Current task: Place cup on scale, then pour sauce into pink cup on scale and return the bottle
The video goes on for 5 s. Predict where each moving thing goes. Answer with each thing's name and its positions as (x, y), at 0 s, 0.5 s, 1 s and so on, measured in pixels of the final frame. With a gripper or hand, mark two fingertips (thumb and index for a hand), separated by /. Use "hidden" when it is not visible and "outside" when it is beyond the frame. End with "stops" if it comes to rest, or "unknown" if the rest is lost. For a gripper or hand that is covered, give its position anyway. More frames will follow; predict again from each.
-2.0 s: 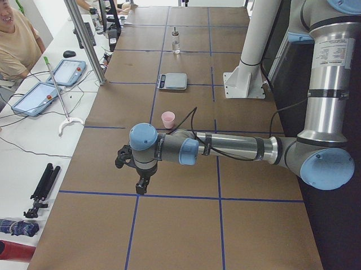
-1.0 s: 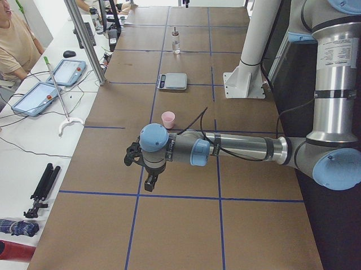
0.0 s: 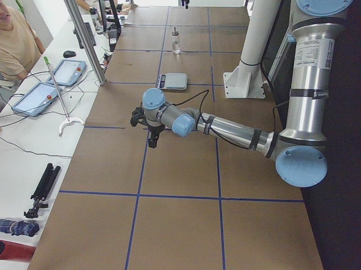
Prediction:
pink cup: hidden hidden (168, 120) (168, 120) (169, 119) (169, 119) (169, 107) (170, 93) (172, 83) (173, 73) (173, 75)
robot's left gripper: (155, 146)/(161, 131) (162, 126)/(167, 112) (164, 123)/(167, 111) (165, 125)/(168, 114) (167, 127)/(169, 117) (169, 124)/(170, 121) (170, 113)/(170, 112) (172, 89)/(172, 89) (174, 77)/(174, 76) stops

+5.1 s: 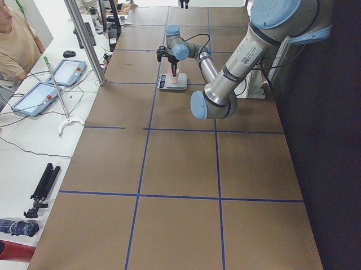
robot's left gripper: (175, 76)/(176, 75) (172, 72)/(172, 64) (165, 73)/(165, 64) (160, 75)/(161, 67) (160, 78)/(160, 69) stops
robot's right gripper: (188, 10)/(184, 10) (186, 10)/(182, 9) (182, 9)/(178, 9) (170, 12)/(165, 8) (169, 23)/(166, 18) (180, 23)/(177, 21) (189, 31)/(185, 29) (193, 41)/(188, 38) (189, 41)/(185, 36) (187, 39)/(184, 34) (185, 42)/(183, 37)

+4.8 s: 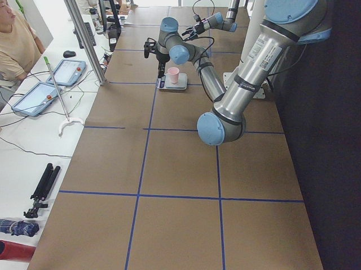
person's hand: outside outside outside outside (26, 43)/(29, 41) (26, 43)/(30, 41) (26, 43)/(30, 41) (26, 43)/(30, 41) (26, 44)/(31, 44) (26, 46)/(31, 48) (26, 47)/(32, 49)
robot's right gripper: (186, 41)/(183, 36) (184, 43)/(182, 38) (184, 44)/(182, 39) (181, 46)/(180, 41) (179, 47)/(178, 42) (177, 48)/(176, 43) (176, 48)/(175, 42) (175, 49)/(174, 45) (172, 48)/(172, 44) (167, 48)/(166, 45) (164, 54)/(163, 51)

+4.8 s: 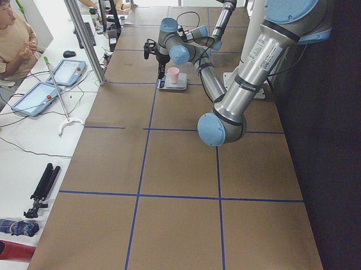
robot's right gripper: (165, 51)/(164, 48) (164, 57)/(163, 52) (163, 60)/(163, 52) (163, 59)/(162, 51) (163, 58)/(162, 50) (163, 57)/(162, 48) (166, 56)/(164, 47) (167, 55)/(165, 46) stops

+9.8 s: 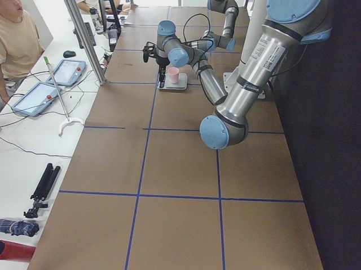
robot's right gripper: (169, 56)/(167, 47) (169, 55)/(168, 46) (169, 50)/(169, 43) stops

